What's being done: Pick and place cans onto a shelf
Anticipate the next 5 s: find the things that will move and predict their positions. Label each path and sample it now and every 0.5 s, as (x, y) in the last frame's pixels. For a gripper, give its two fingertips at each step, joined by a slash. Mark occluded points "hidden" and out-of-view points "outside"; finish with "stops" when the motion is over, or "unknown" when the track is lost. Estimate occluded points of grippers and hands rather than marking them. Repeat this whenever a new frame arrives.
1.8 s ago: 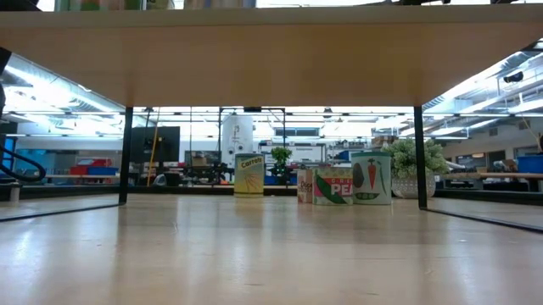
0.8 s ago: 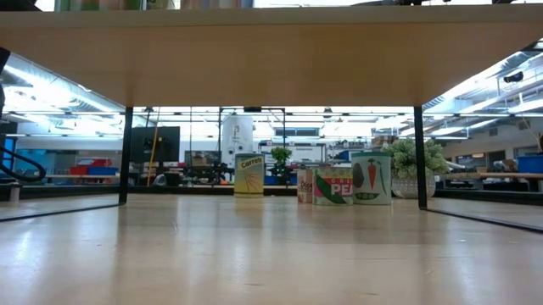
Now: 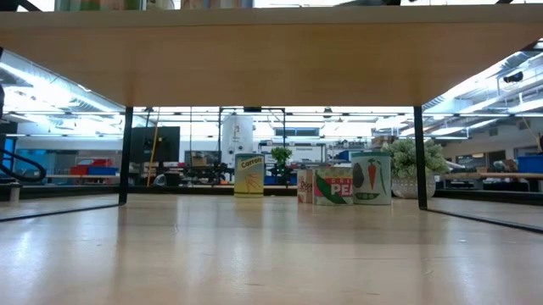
blue and orange can: (217, 3) (217, 3) (217, 3) (194, 3) (189, 3) (187, 3) stops

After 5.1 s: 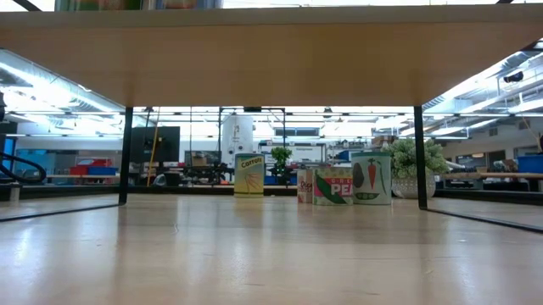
yellow carrots can: (249, 175) (249, 175) (249, 175) (249, 175) (249, 175) (248, 175) (248, 175) (247, 161) (245, 106) hidden (239, 4)
black robot gripper: outside outside outside outside (242, 135)/(231, 127) (240, 148)/(235, 141) (239, 160)/(238, 156) (237, 155)/(241, 152) (237, 97)/(239, 95) outside outside

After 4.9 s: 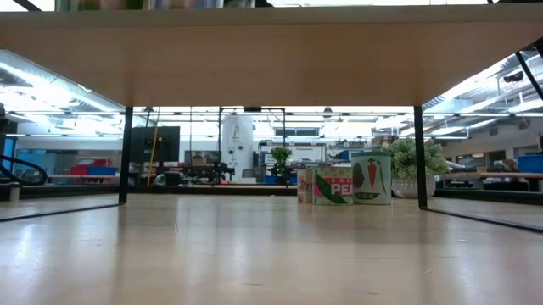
yellow carrots can: (239, 4) (237, 3) (235, 3) (233, 3) (233, 3) (231, 3) (231, 3) (227, 3) (222, 3) stops

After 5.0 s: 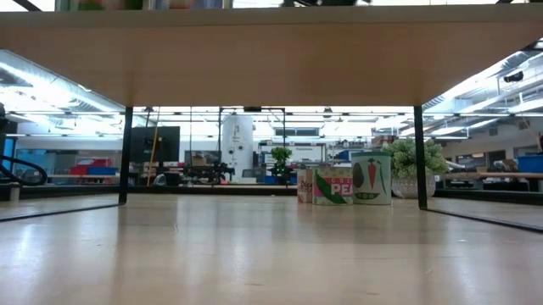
white mixed vegetables can: (372, 178) (372, 178) (372, 178) (372, 178) (372, 178) (372, 178) (366, 178) (360, 166) (345, 125) (325, 72) (314, 28)
black robot gripper: outside (333, 122)/(326, 112) (348, 148)/(339, 138) (363, 147)/(356, 138) (384, 147)/(383, 141) (389, 169)/(386, 161) (371, 177)/(368, 169) (358, 170)/(354, 162) (342, 128)/(339, 122) (326, 91)/(322, 87) outside

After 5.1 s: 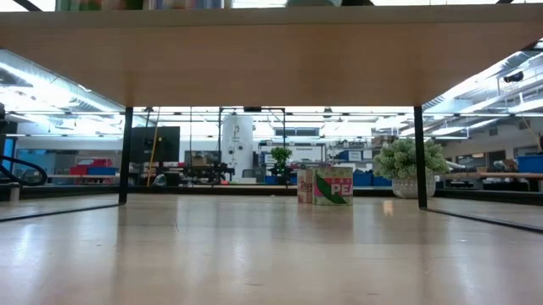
white mixed vegetables can: (312, 19) (282, 2) (279, 1) (285, 2) (284, 2) (283, 2) (282, 2) (270, 2) (266, 2) (261, 2) (260, 2)

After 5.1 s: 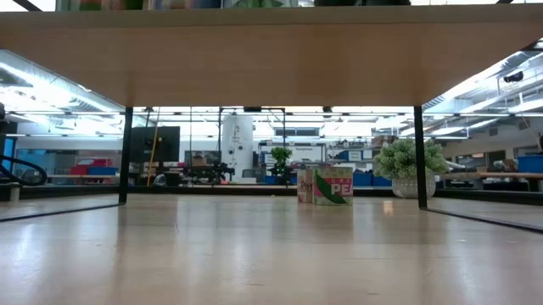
small pink can: (311, 186) (311, 186) (312, 186) (314, 186) (315, 186) (314, 186) (316, 133) hidden hidden hidden (354, 12)
black robot gripper: (327, 110)/(317, 97) (311, 139)/(302, 129) (301, 163)/(298, 157) (308, 180)/(315, 175) (317, 186)/(322, 182) (316, 186)/(320, 182) (314, 133)/(318, 130) outside outside outside outside

